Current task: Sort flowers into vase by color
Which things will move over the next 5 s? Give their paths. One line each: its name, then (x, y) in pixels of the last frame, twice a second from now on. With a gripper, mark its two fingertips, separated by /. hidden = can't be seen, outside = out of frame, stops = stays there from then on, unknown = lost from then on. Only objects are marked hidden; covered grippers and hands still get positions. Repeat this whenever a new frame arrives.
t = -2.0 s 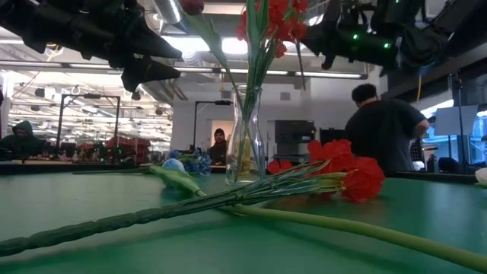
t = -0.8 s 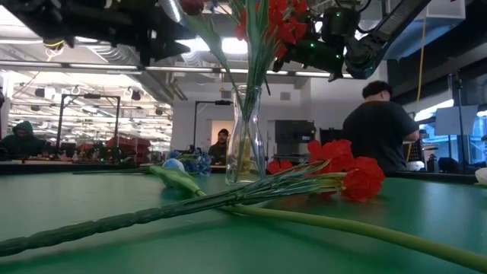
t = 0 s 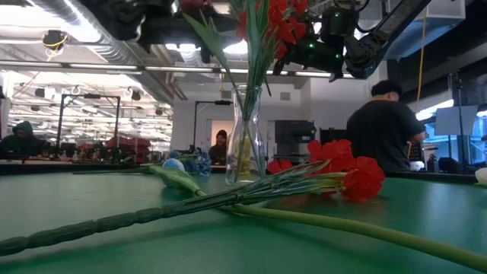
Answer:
small blue flower sprig: (253, 42) (248, 43) (242, 44) (234, 44) (232, 53) (231, 63) (231, 70) (233, 85) (235, 100) (236, 106) (237, 107)
robot's left gripper: (240, 38)/(240, 24) (249, 43)/(251, 32) (248, 45)/(248, 44) (238, 40)/(238, 40) (224, 56)/(224, 56) (230, 69)/(230, 69) (230, 75)/(230, 75) (236, 94)/(236, 93) (228, 99)/(232, 95) (194, 98)/(198, 96) (166, 141)/(172, 139)
robot's right gripper: (249, 38)/(249, 39) (248, 46)/(248, 46) (248, 48)/(248, 49) (250, 44)/(250, 58) (268, 54)/(270, 68) (276, 53)/(278, 63) (289, 26)/(290, 37) (313, 39)/(315, 50) (313, 42)/(314, 53) (313, 43)/(314, 53) (313, 47)/(314, 57)

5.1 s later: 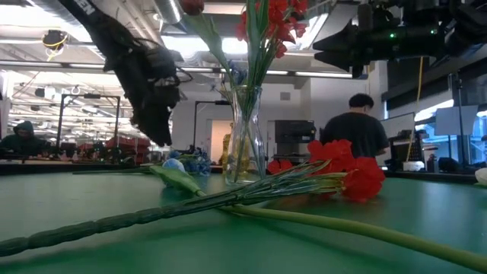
blue flower bunch: (161, 164) (161, 164) (169, 135) (179, 99) (190, 65) (205, 41) (219, 38) (231, 51) (237, 71) (238, 84) (237, 91)
robot's left gripper: (164, 146)/(170, 144) (154, 173)/(160, 175) (154, 173)/(156, 174) (167, 139)/(167, 139) (192, 50)/(192, 50) (207, 24)/(207, 23) (221, 37)/(221, 36) (235, 48)/(235, 48) (237, 70)/(237, 70) (239, 86)/(241, 84) (236, 98)/(240, 92)
robot's right gripper: (313, 47)/(314, 57) (313, 51)/(314, 61) (313, 53)/(314, 62) stops

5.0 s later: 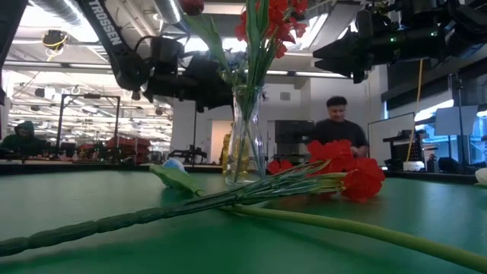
blue flower bunch: (237, 91) (233, 93) (228, 93) (224, 94) stops
robot's left gripper: (236, 98)/(240, 92) (226, 102)/(231, 96) (209, 101)/(214, 98) (190, 94)/(195, 88) (172, 93)/(176, 87) (168, 87)/(170, 78) (169, 88)/(169, 76) (170, 82)/(166, 68) (161, 62)/(152, 43) (138, 38)/(122, 8) (156, 52)/(131, 7)
robot's right gripper: (313, 56)/(315, 66) (313, 56)/(315, 66) (313, 56)/(315, 66) (317, 60)/(319, 70) (325, 63)/(327, 74) (347, 77)/(352, 89) (375, 95)/(385, 108) (380, 121)/(392, 133) (375, 120)/(383, 131) (367, 89)/(372, 101) (348, 57)/(355, 71)

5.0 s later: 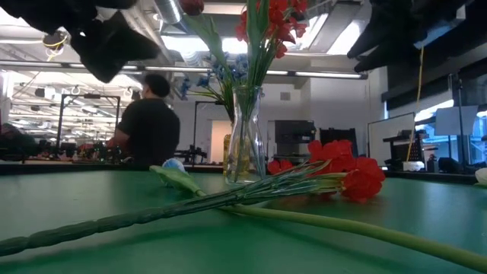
red flower bunch with thick dark stem: (255, 192) (255, 192) (255, 192) (266, 185) (277, 178) (285, 172) hidden hidden hidden hidden hidden
light blue tulip: (282, 215) (282, 215) (282, 215) (279, 209) (277, 204) (276, 201) (279, 211) (280, 215) stops
robot's left gripper: (156, 52)/(131, 7) (222, 131)/(223, 108) (247, 185)/(266, 176) (231, 194)/(248, 195) (206, 207)/(212, 210) (219, 168)/(220, 168) (208, 18)/(208, 17) outside outside outside outside
robot's right gripper: (348, 57)/(355, 71) (333, 43)/(339, 61) (333, 44)/(339, 61) (333, 44)/(338, 61) (333, 45)/(338, 61) (334, 47)/(340, 63) stops

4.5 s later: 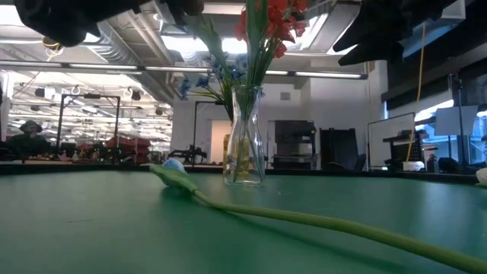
red flower bunch with thick dark stem: hidden hidden (243, 4) (246, 9) (249, 23) (244, 31) (232, 31) (223, 32) (226, 34) (229, 36) (229, 38)
clear glass vase: (246, 137) (246, 137) (246, 137) (246, 137) (246, 137) (243, 137) (240, 136) (237, 136) stops
red tulip: (219, 61) (228, 62) (236, 62) (238, 63) (241, 66) (236, 66) (226, 65) (218, 65) stops
red flower bunch with long leaves: (263, 55) (263, 55) (263, 55) (263, 55) (266, 55) (258, 54) (242, 53) (231, 52) (237, 53) (243, 54) (245, 55)
robot's left gripper: outside outside outside (261, 8)/(261, 7) (266, 17)/(266, 17) (270, 41)/(273, 34) (252, 45)/(259, 36) (230, 28)/(235, 16) (234, 41)/(240, 26) (238, 43)/(247, 20) (231, 36)/(239, 15)

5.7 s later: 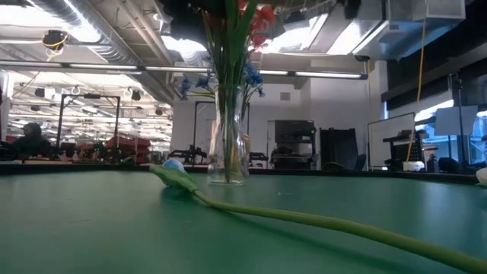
red flower bunch with thick dark stem: (223, 42) (223, 42) (223, 42) (223, 42) (219, 42) (214, 45) (210, 53) (208, 60) (206, 66) stops
clear glass vase: (228, 136) (228, 136) (227, 136) (227, 136) (219, 136) (212, 135) stops
red tulip: (215, 67) (215, 67) (215, 67) (215, 67) (209, 68) (202, 70) (195, 74) (187, 79) (181, 77) (176, 67) (169, 65)
red flower bunch with long leaves: (240, 55) (240, 55) (240, 55) (240, 55) (232, 54) (227, 53) stops
robot's left gripper: (229, 42)/(239, 22) (228, 45)/(238, 25) (227, 46)/(237, 28) (227, 46)/(238, 28) (228, 45)/(239, 26) (224, 50)/(235, 32) (209, 66)/(217, 51) (195, 72)/(200, 60) (183, 61)/(186, 47) (175, 43)/(172, 20) (161, 26)/outside
robot's right gripper: outside (276, 22)/(279, 39) (254, 64)/(260, 78) (234, 69)/(243, 87) (212, 61)/(228, 91) (198, 85)/(212, 101) (200, 87)/(212, 100) stops

